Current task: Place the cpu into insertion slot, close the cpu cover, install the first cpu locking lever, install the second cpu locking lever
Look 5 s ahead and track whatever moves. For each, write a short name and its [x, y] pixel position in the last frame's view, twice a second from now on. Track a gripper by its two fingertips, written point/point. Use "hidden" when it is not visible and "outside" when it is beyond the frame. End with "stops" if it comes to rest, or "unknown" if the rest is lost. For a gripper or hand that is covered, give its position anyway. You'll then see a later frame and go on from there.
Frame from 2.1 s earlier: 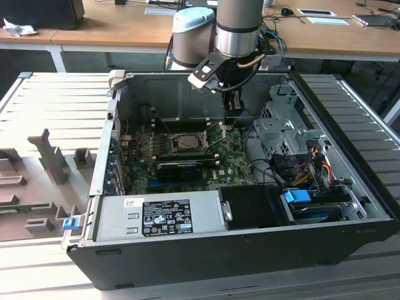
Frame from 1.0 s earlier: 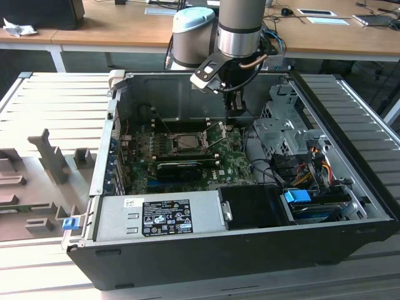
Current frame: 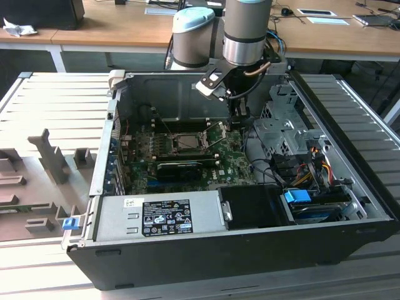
metal CPU socket cover: [214, 134] [214, 134] [213, 134] [213, 134] [212, 133] [210, 133] [210, 133] [208, 133] [206, 133] stops
gripper: [236, 133]/[236, 133] [234, 134]/[234, 134] [231, 134]/[231, 134] [230, 134]/[230, 134] [227, 134]/[227, 134] [225, 134]/[225, 134] [225, 134]/[225, 134] [220, 135]/[220, 134] [215, 135]/[215, 135] [213, 136]/[213, 135] [210, 136]/[210, 136]

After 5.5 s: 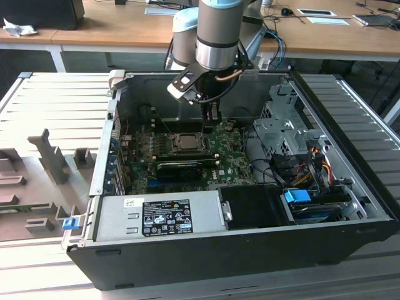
metal CPU socket cover: [202, 133] [202, 133] [201, 134] [199, 135] [196, 136] [194, 138] [192, 140] [190, 141] stops
gripper: [209, 137]/[208, 137] [208, 137]/[208, 137] [206, 139]/[206, 138] [204, 141]/[204, 141] [199, 142]/[199, 142] [195, 142]/[195, 142] [191, 143]/[191, 143] stops

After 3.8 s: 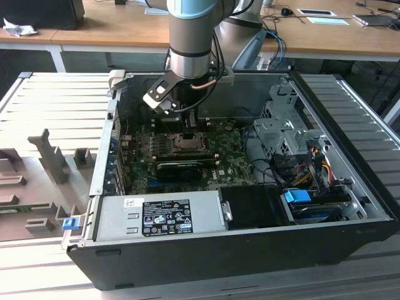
gripper: [189, 143]/[189, 143] [189, 143]/[189, 143] [189, 143]/[189, 142] [189, 141]/[189, 141] [189, 141]/[189, 141] [189, 140]/[189, 140] [189, 140]/[189, 140] [189, 137]/[189, 137] [189, 135]/[189, 135] [190, 129]/[190, 129] [190, 123]/[190, 123]

